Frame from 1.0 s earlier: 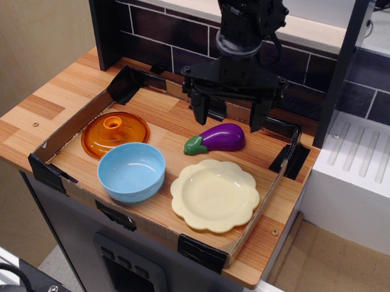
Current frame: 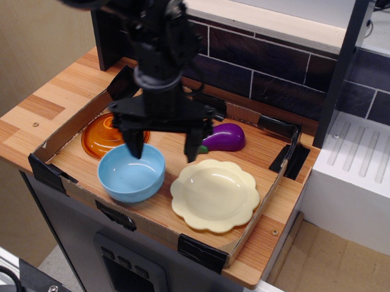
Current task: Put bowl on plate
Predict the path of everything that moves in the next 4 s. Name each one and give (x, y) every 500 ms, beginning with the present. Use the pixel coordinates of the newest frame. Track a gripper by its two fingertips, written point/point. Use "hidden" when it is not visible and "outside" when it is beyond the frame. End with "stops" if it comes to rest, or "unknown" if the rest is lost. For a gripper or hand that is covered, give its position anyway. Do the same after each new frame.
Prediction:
light blue bowl: (132, 172) (132, 172) (132, 172) (147, 169) (177, 162) (206, 174) (216, 184) stops
black robot gripper: (138, 158)/(191, 162) (142, 172)/(182, 176) (147, 186)/(174, 190) (171, 176)/(186, 179) (205, 163)/(218, 164) (232, 175)/(245, 175) (243, 180)/(255, 179) (225, 180)/(269, 175) (216, 140)/(271, 133)

